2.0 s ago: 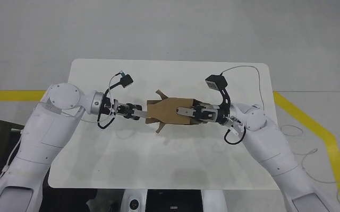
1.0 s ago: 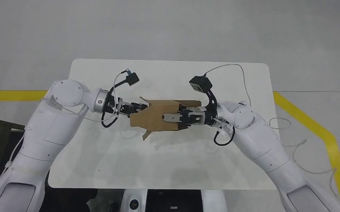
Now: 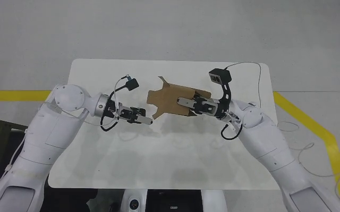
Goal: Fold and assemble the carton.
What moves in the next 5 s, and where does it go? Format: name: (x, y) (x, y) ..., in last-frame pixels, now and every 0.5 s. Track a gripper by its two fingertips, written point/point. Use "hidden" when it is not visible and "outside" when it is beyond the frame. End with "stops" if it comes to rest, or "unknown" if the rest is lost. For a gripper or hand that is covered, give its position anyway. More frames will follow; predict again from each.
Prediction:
brown cardboard carton: (177, 99) (170, 104) (163, 109) (163, 110) (165, 122) (165, 120) (164, 120) (163, 119) (166, 118) (169, 116) (172, 114)
robot's left gripper: (145, 117)/(152, 122) (146, 113)/(150, 117) (147, 116)/(153, 121) (147, 112)/(152, 118) (138, 105)/(143, 109) (140, 109)/(146, 114) (144, 112)/(150, 117) (145, 112)/(151, 117) (141, 108)/(145, 112) (143, 111)/(151, 117) (140, 113)/(149, 117)
robot's right gripper: (177, 100)/(177, 100) (170, 106)/(170, 106) (163, 111)/(163, 111) (163, 112)/(163, 112) (164, 124)/(164, 124) (165, 121)/(165, 121) (164, 121)/(164, 121) (162, 122)/(162, 122) (172, 114)/(172, 114) (172, 112)/(172, 112) (169, 114)/(169, 114)

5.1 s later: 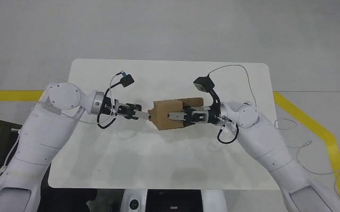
robot's left gripper: (141, 113)/(150, 117) (144, 114)/(153, 119) (147, 115)/(155, 120) (144, 112)/(151, 116) (140, 100)/(146, 115) (140, 96)/(148, 117) (140, 96)/(148, 117) (136, 83)/(147, 109) (145, 92)/(150, 126) (150, 97)/(153, 130) (148, 96)/(152, 128)
robot's right gripper: (168, 116)/(168, 116) (162, 118)/(162, 117) (161, 117)/(161, 117) (165, 114)/(165, 114) (164, 109)/(164, 109) (161, 106)/(162, 108) (168, 107)/(169, 109) (176, 107)/(177, 107) (181, 111)/(181, 111) (184, 113)/(184, 113) (182, 118)/(182, 118)

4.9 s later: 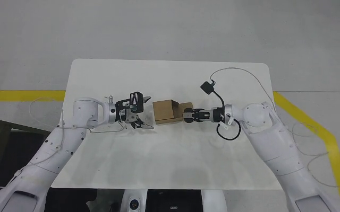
robot's left gripper: (150, 97)/(153, 130) (149, 98)/(155, 128) (158, 97)/(162, 127) stops
robot's right gripper: (182, 115)/(182, 115) (184, 118)/(185, 118) (178, 118)/(178, 118) (170, 118)/(170, 118) (174, 118)/(174, 118) (180, 114)/(180, 114) (171, 118)/(171, 118) (166, 117)/(167, 117) (167, 116)/(167, 116) (184, 118)/(184, 119) (190, 122)/(194, 126)

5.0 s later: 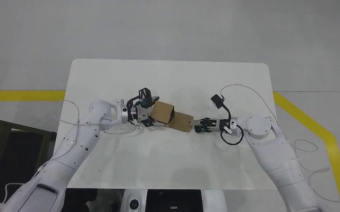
robot's right gripper: (190, 122)/(194, 126) (180, 121)/(185, 125) (173, 118)/(177, 121) (170, 117)/(173, 120) (169, 117)/(172, 120) (170, 117)/(172, 120) (172, 117)/(176, 119) (174, 117)/(177, 120) (172, 118)/(176, 121) (168, 118)/(172, 120) (167, 117)/(171, 119)

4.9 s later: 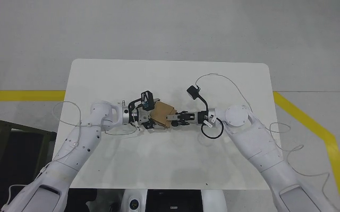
robot's left gripper: (159, 101)/(165, 130) (158, 100)/(164, 129) (158, 100)/(164, 129) (158, 100)/(163, 129) (158, 100)/(164, 129) (158, 99)/(164, 128) (158, 99)/(164, 128) (158, 99)/(164, 128) (158, 100)/(164, 129) (155, 98)/(162, 126) (152, 98)/(159, 127)
robot's right gripper: (166, 117)/(170, 119) (170, 121)/(172, 122) (170, 124)/(172, 124) (169, 121)/(171, 122) (169, 121)/(171, 121) (170, 121)/(172, 122) (170, 119)/(172, 120) (168, 119)/(170, 120) (165, 118)/(169, 119) (170, 120)/(174, 119) (187, 116)/(192, 110)

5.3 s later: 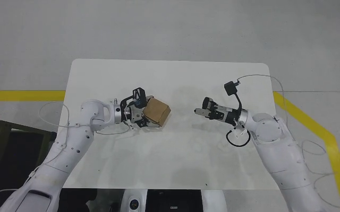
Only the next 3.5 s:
brown cardboard carton: (157, 112) (157, 111) (157, 109) (158, 110) (160, 113) (161, 115) (161, 117) (161, 119)
robot's left gripper: (153, 98)/(159, 128) (153, 98)/(159, 127) (152, 93)/(160, 124) (152, 94)/(160, 124) (160, 99)/(166, 130) (163, 101)/(168, 132) (156, 98)/(163, 128) (136, 89)/(148, 118)
robot's right gripper: (195, 112)/(200, 102) (205, 107)/(212, 91) (206, 101)/(220, 82) (202, 106)/(214, 86) (181, 125)/(179, 108) (171, 127)/(171, 115) (170, 124)/(171, 112) (186, 118)/(185, 101)

